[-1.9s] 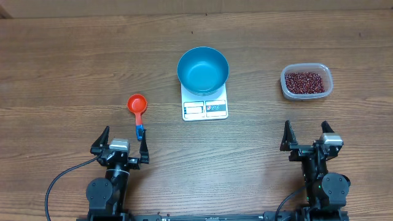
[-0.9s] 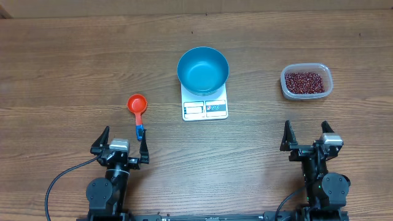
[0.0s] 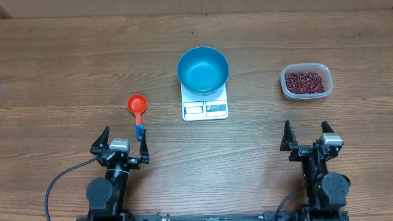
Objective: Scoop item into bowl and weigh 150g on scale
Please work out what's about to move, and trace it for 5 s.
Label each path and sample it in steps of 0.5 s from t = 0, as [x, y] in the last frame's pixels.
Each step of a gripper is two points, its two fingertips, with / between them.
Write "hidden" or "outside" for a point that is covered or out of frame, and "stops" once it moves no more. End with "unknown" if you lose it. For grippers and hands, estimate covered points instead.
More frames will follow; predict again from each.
robot's left gripper: [110, 127]/[144, 131] [110, 127]/[143, 131] [110, 127]/[143, 131] [110, 128]/[143, 132] [107, 129]/[142, 133] [108, 130]/[143, 135] [107, 130]/[143, 136] [110, 124]/[144, 130] [114, 117]/[146, 123] [118, 115]/[148, 120] [119, 114]/[149, 120]

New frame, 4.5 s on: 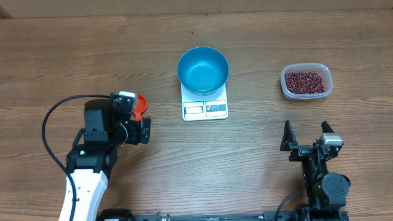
robot's left gripper: [118, 115]/[148, 120] [119, 114]/[149, 120] [119, 115]/[149, 121] [121, 114]/[150, 119] [121, 115]/[150, 120] [124, 115]/[152, 121] [125, 116]/[153, 122] stops

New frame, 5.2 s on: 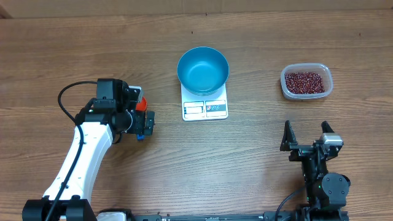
robot's left gripper: [125, 119]/[153, 122] [113, 124]/[141, 122] [102, 112]/[133, 109] [102, 111]/[133, 108] [107, 113]/[135, 110] [109, 111]/[137, 108] stops

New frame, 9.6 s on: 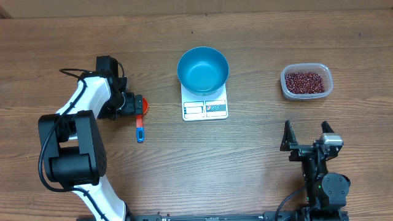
red scoop with blue handle: [139, 117] [135, 116] [132, 117] [130, 113] [129, 103] [134, 104] [138, 108] [148, 110] [156, 111] [162, 112] [172, 114]
robot's left gripper: [113, 115]/[140, 112] [124, 112]/[131, 111] [127, 109]/[127, 109] [125, 112]/[125, 112] [120, 98]/[120, 98] [127, 100]/[127, 100] [131, 107]/[131, 106] [147, 108]/[147, 108] [146, 108]/[147, 108] [152, 109]/[152, 109] [163, 111]/[163, 111]

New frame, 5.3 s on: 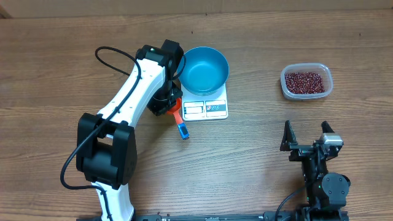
red scoop with blue handle: [175, 114] [175, 116] [179, 98] [199, 101] [211, 106] stops
robot's left gripper: [165, 111]/[165, 111] [164, 113]/[164, 113] [166, 93]/[167, 93] [193, 100]/[193, 100] [194, 106]/[194, 106] stops

